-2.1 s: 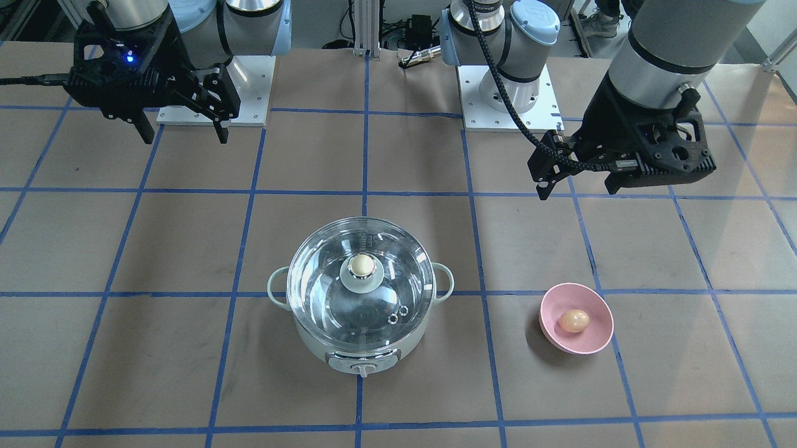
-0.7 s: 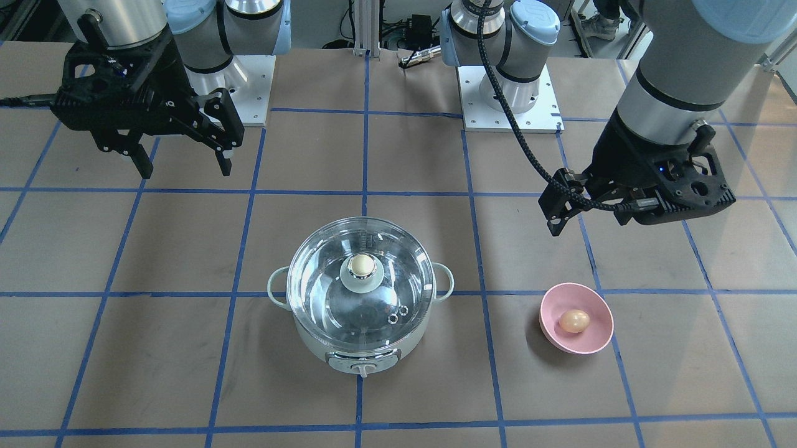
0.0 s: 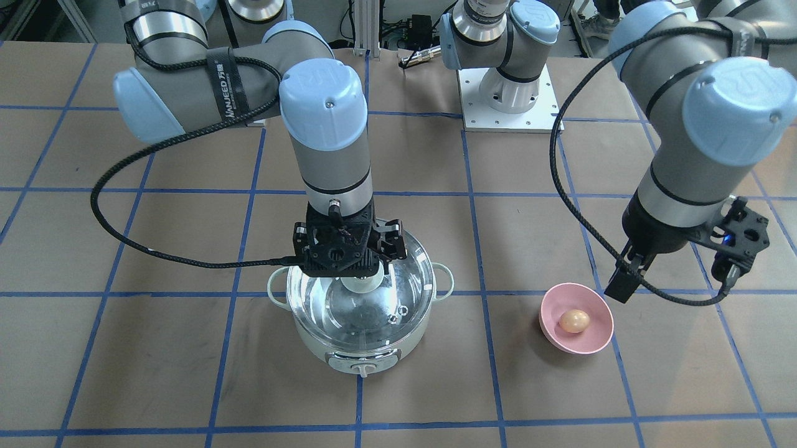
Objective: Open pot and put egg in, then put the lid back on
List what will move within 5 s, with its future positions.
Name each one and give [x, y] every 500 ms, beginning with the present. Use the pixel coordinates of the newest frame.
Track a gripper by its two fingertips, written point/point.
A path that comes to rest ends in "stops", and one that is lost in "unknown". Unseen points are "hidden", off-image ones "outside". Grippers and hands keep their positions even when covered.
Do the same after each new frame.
glass pot lid: [361, 281] [361, 281] [360, 283] [320, 277] [243, 265] [165, 254] [104, 252] [94, 251] stops
robot's left gripper: [636, 246]/[613, 293] [620, 268]/[604, 315] [606, 286]/[593, 330] [607, 287]/[596, 331] [597, 295]/[589, 328] [581, 297]/[573, 330] [580, 304]/[572, 336] [579, 304]/[572, 337] [576, 305]/[568, 338] [572, 309]/[566, 335] [573, 311]/[567, 332]
robot's right gripper: [385, 271]/[329, 272] [390, 272]/[339, 273] [383, 274]/[341, 274] [375, 275]/[346, 275] [315, 269]/[283, 268] [182, 244]/[144, 244] [114, 243]/[76, 245] [106, 242]/[69, 245] stops

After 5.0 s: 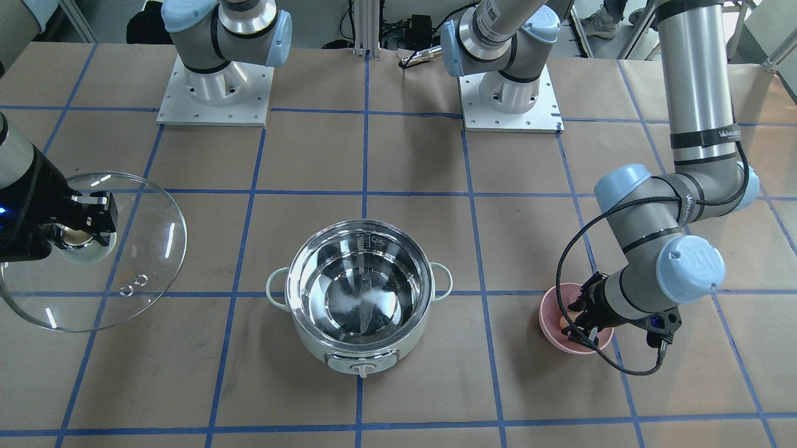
glass pot lid: [90, 251] [90, 251] [90, 251] [90, 251] [90, 251] [91, 251] [92, 251] [105, 249] [195, 251] [299, 255] [341, 265]
brown egg: [574, 321] [578, 313] [582, 305] [492, 286] [413, 274] [375, 281] [362, 302] [357, 303] [356, 301] [355, 300] [358, 307]
robot's left gripper: [572, 311]/[567, 332] [580, 304]/[575, 327] [572, 295]/[571, 319] [488, 281]/[489, 307] [403, 263]/[405, 290] [367, 262]/[367, 289] [366, 269]/[366, 300] [386, 258]/[384, 307] [423, 244]/[400, 287] [552, 246]/[512, 278] [616, 213]/[564, 239]
robot's right gripper: [105, 243]/[67, 246] [105, 243]/[68, 246] [105, 243]/[68, 246] [106, 243]/[68, 246] [106, 243]/[69, 245] [107, 243]/[70, 245] [107, 243]/[70, 245] [116, 241]/[78, 242] [198, 235]/[162, 234] [315, 245]/[283, 241] [369, 257]/[340, 253]

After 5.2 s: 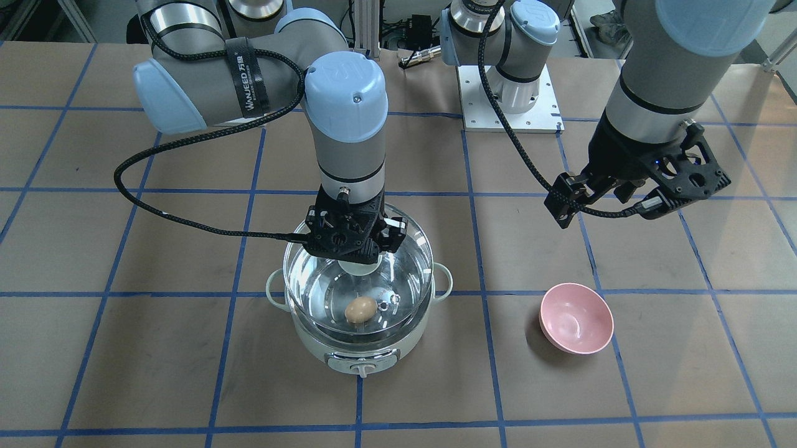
robot's left gripper: [617, 202]/[563, 226] [615, 203]/[554, 213] [594, 198]/[534, 203] stops
robot's right gripper: [374, 259]/[345, 255] [384, 271]/[355, 268] [383, 273]/[355, 271] [381, 274]/[352, 271] [378, 275]/[350, 272] [376, 274]/[348, 272] [377, 279]/[337, 279] [343, 266]/[281, 269] [250, 186]/[179, 190] [235, 173]/[162, 179] [217, 177]/[144, 184]

